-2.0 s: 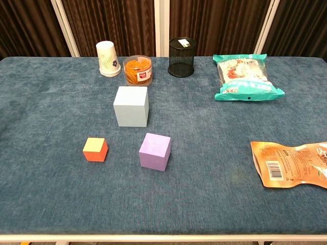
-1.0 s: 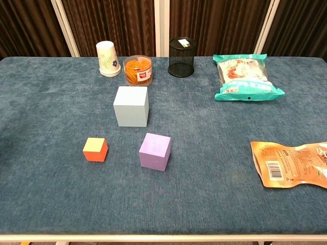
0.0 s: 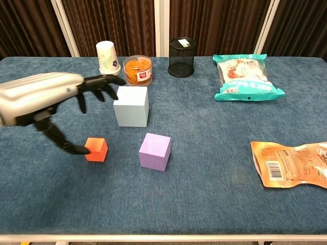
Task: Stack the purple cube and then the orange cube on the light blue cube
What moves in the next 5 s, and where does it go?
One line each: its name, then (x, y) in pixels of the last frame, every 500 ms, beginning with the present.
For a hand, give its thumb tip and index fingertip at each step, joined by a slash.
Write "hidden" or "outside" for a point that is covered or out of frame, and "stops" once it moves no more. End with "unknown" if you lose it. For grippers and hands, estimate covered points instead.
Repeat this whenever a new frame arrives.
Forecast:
purple cube: (155, 152) (155, 152) (155, 152) (155, 152) (152, 142) (135, 98) (128, 82) (130, 82) (130, 82) (131, 85) (131, 87)
five-fingered robot hand: (89, 152)/(125, 83) (115, 148)/(151, 84) (128, 173)/(168, 118) (144, 165)/(177, 123) (147, 151)/(169, 120) (130, 103)/(149, 75) (124, 85)/(144, 59) (126, 86)/(148, 62) (125, 85)/(147, 62) (126, 88)/(147, 65) (126, 90)/(148, 65)

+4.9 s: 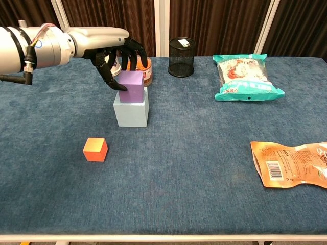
orange cube: (96, 150) (96, 150) (96, 150) (96, 150) (96, 150) (96, 150) (96, 150) (95, 151) (74, 136) (46, 70) (78, 56)
five-fingered robot hand: (126, 90)/(146, 67) (121, 87)/(147, 55) (81, 81)/(110, 38) (25, 110)/(53, 64) (58, 142)/(82, 105) (80, 158)/(100, 125) (92, 160)/(109, 128) (99, 158)/(113, 130) (78, 140)/(91, 115) (51, 74)/(66, 52) (82, 59)/(100, 37)

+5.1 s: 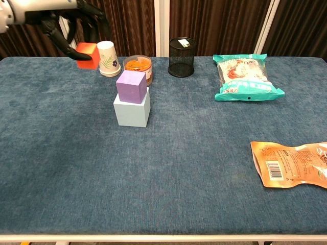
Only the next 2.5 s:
orange cube: (88, 56) (115, 61) (128, 66) (132, 70) stops
five-fingered robot hand: (91, 58)/(109, 37) (119, 64)/(139, 43) (133, 68)/(150, 49) (136, 73)/(154, 54) (126, 80)/(155, 47) (72, 75)/(105, 31)

